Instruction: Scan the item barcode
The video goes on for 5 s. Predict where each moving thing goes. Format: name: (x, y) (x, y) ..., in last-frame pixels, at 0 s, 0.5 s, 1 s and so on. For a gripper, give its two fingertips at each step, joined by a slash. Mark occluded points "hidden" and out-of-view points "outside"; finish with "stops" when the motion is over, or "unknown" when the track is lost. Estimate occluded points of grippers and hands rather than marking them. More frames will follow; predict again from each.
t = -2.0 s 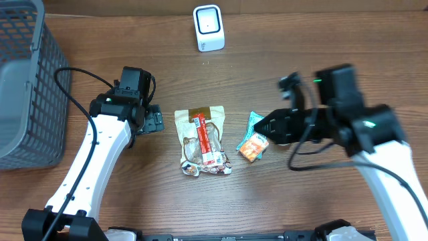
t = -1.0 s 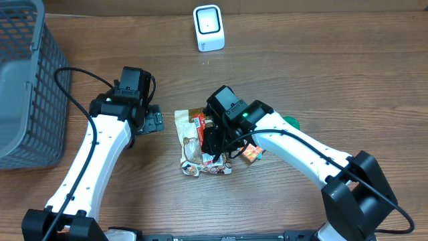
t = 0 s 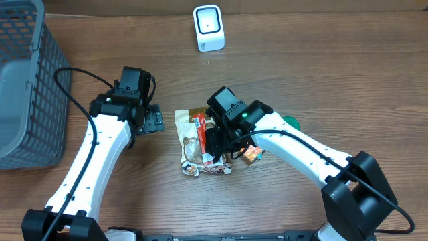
red stick packet: (204, 139) (204, 139) (204, 139) (204, 139) (203, 139) (201, 139) (201, 139) (203, 139) (205, 120) (207, 123) (228, 95)
robot's right gripper: (207, 151)/(217, 149) (205, 152)/(215, 149) (203, 153)/(214, 151) (202, 153)/(213, 151) (206, 159)/(217, 157) (207, 157)/(213, 156) (206, 155)/(210, 155) (209, 154)/(209, 154) (210, 138)/(210, 138) (214, 146)/(214, 146) (235, 118)/(235, 118)

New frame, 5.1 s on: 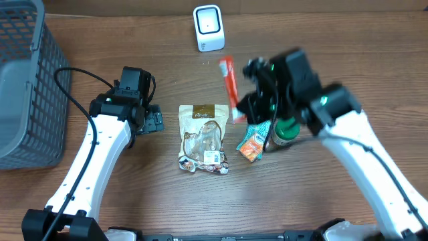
red stick packet: (232, 90) (224, 44) (218, 25) (219, 15) (223, 24) (230, 25) (288, 56) (317, 87) (315, 112) (309, 124) (310, 125)
robot's right gripper: (239, 108)/(239, 108) (237, 64)/(237, 64) (237, 41)/(237, 41) (233, 24)/(233, 24) (236, 32)/(236, 32) (242, 35)/(242, 35) (288, 42)/(288, 42) (322, 106)/(322, 106) (309, 130)/(309, 130) (307, 136)/(308, 136) (307, 137)/(313, 139)

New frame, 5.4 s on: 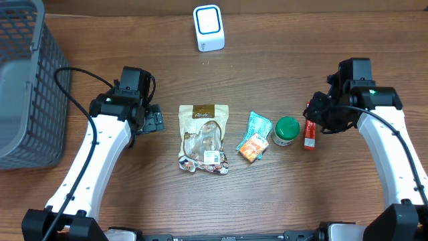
beige and brown snack pouch: (203, 139) (203, 139) (203, 139) (203, 139) (202, 139) (197, 141) (194, 142) (193, 141) (195, 139) stops
robot's right gripper: (304, 114)/(313, 118) (264, 118)/(274, 120) (230, 128)/(240, 127) (226, 130)/(236, 130) (220, 133)/(231, 134) (220, 151)/(231, 152) (183, 173)/(193, 173) (199, 122)/(203, 122) (210, 130)/(212, 130) (215, 146)/(219, 147) (210, 143)/(218, 144)

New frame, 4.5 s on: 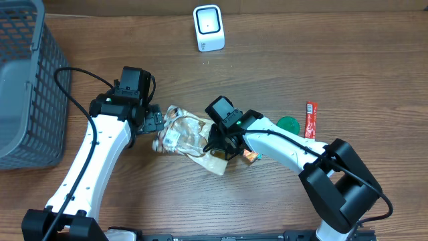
beige and brown snack pouch: (194, 139) (195, 138) (195, 138) (195, 138) (195, 138) (195, 136) (195, 134) (192, 131) (188, 128) stops
robot's left gripper: (118, 129)/(153, 122) (118, 129)/(153, 122) (113, 126)/(148, 123) (143, 109)/(175, 109) (168, 114)/(184, 117) (169, 125)/(184, 127) (170, 122)/(185, 125) stops
robot's right gripper: (216, 146)/(219, 146) (209, 142)/(218, 143) (218, 149)/(223, 150) (219, 151)/(228, 153) (214, 149)/(233, 153) (203, 148)/(226, 156) (205, 144)/(226, 153) (201, 133)/(220, 145) (191, 131)/(204, 137) (192, 130)/(198, 133) (192, 129)/(202, 133)

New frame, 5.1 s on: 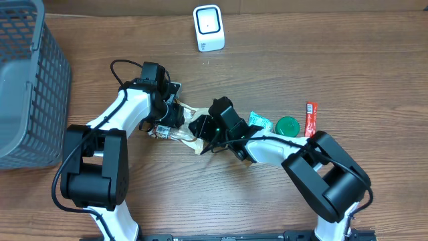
beige and brown snack pouch: (186, 127) (180, 125) (183, 126) (188, 128) (193, 126) (189, 66) (198, 10) (211, 2) (209, 2) (208, 4) (209, 11)
robot's left gripper: (168, 120)/(183, 122) (163, 118)/(178, 121) (149, 104)/(171, 105) (86, 92)/(121, 85) (83, 93)/(118, 86) stops
robot's right gripper: (191, 127)/(200, 131) (184, 126)/(188, 127) (189, 130)/(193, 130) (195, 132)/(199, 131) (204, 130)/(208, 128) (203, 51)/(207, 47) (197, 15)/(199, 11) (231, 4)/(234, 2) outside (213, 8)/(215, 6) (211, 24)/(213, 21)

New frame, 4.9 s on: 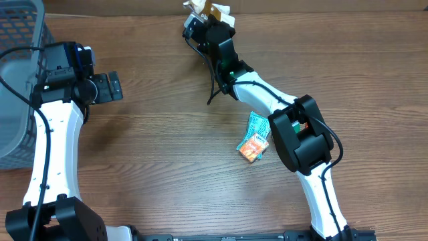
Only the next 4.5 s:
beige and brown snack pouch: (209, 11) (209, 13) (199, 3) (198, 2) (249, 6) (325, 70) (342, 119) (342, 127) stops
robot's right gripper: (211, 22)/(213, 19) (209, 24)/(211, 22) (207, 21)/(210, 19) (207, 25)/(209, 23) outside (355, 78)/(358, 80) (347, 102)/(370, 126) (335, 101)/(358, 124) (294, 114)/(310, 124) (251, 125)/(269, 131)

